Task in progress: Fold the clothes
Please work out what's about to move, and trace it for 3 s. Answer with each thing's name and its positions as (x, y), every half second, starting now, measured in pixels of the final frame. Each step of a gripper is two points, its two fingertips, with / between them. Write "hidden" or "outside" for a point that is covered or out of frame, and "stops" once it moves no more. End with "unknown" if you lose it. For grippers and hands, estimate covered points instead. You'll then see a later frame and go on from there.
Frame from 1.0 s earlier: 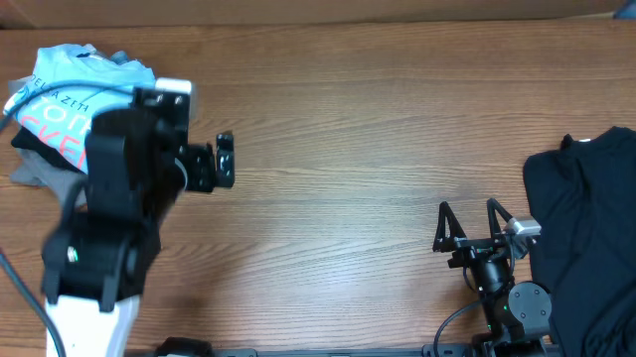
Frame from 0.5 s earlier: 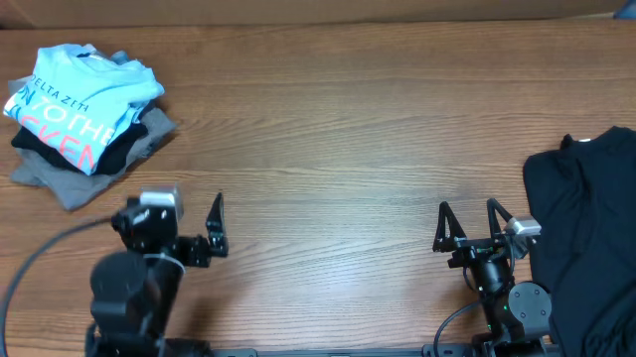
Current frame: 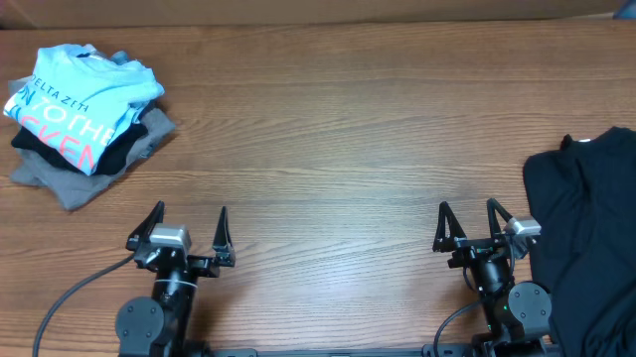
robot's left gripper: (162, 206)/(220, 209) (177, 208)/(230, 211) stops

